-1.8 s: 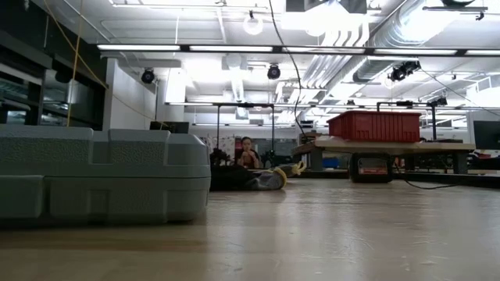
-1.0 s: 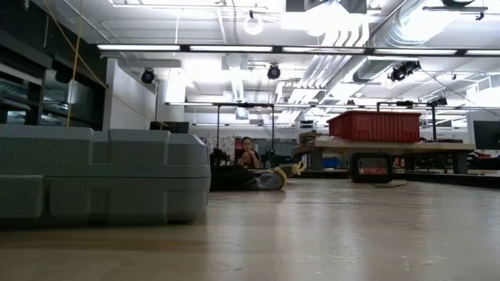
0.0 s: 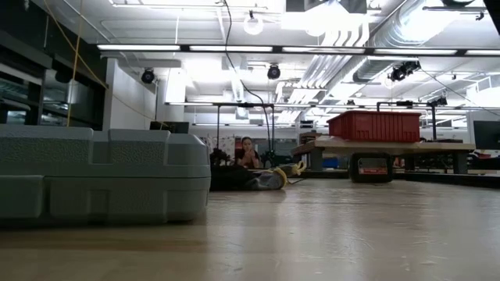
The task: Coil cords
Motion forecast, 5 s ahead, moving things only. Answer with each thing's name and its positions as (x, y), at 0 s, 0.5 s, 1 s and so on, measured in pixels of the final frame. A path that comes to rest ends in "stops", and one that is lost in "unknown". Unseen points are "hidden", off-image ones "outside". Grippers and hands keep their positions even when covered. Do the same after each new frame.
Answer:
thin black cord: (252, 93) (234, 108) (231, 112) (233, 110) (247, 105) (270, 98) (270, 97) (273, 96) (260, 97) (239, 99) (245, 97)

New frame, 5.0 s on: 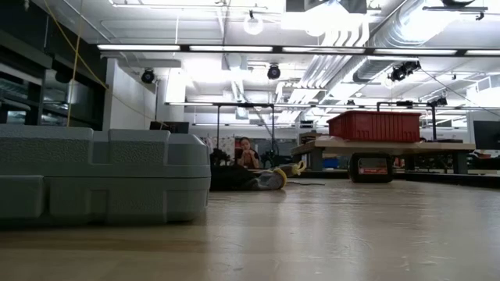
thin black cord: (245, 97) (245, 93) (213, 99) (220, 97) (225, 93) (223, 88) (216, 86) stops

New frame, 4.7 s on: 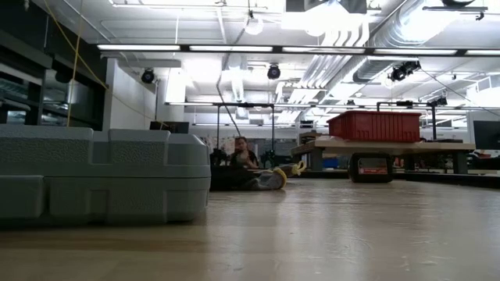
thin black cord: (218, 84) (211, 85) (205, 85) (199, 68) (197, 59) (190, 58) (187, 63) (193, 73) (188, 73) (182, 65) (195, 61)

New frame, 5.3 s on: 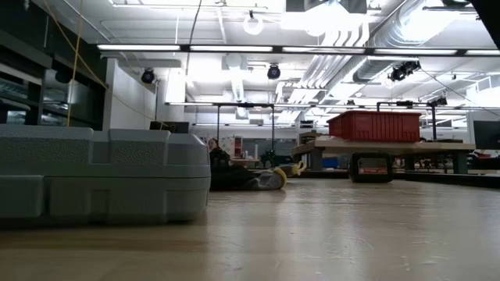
thin black cord: (188, 53) (220, 50) (247, 47) (243, 50) (254, 37) (254, 52) (223, 38) (227, 54) (190, 41) (223, 42) (203, 40)

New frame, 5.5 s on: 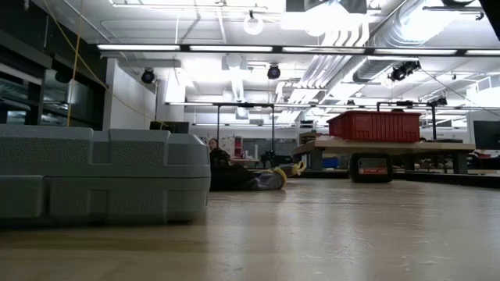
thin black cord: (184, 38) (178, 41) (177, 43) (185, 45) (191, 45) (182, 43) (200, 20) (238, 16) (251, 16) stops

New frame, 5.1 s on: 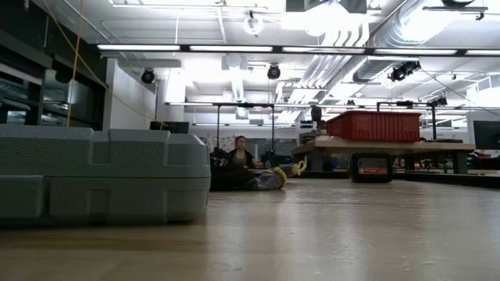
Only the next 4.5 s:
thin black cord: (248, 16) (239, 13) (237, 12) (181, 17) (183, 15) (192, 15) (206, 17) (213, 17) (232, 16) (218, 7)

